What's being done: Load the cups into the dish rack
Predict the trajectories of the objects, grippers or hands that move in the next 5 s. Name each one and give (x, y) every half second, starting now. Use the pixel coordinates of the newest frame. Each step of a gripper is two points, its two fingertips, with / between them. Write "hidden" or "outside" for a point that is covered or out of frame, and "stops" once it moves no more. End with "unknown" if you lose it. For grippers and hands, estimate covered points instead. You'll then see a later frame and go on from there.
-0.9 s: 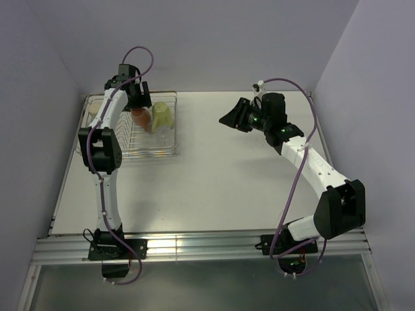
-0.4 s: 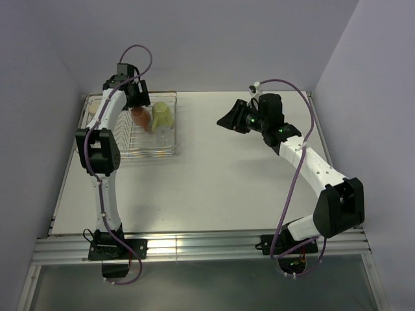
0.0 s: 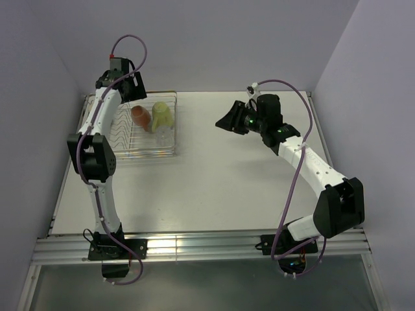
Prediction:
robot's left gripper: (124, 102)/(143, 98) (130, 112)/(149, 108) (129, 112)/(148, 107) (129, 113)/(148, 109) stops

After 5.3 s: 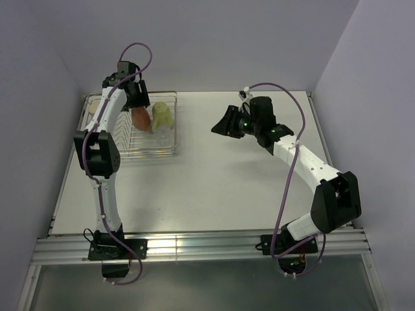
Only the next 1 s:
robot's left gripper: (129, 110)/(146, 107) (113, 83)/(136, 75) (147, 128)/(168, 129)
robot's right gripper: (212, 130)/(218, 132) (213, 128)/(222, 130) (243, 122)/(261, 123)

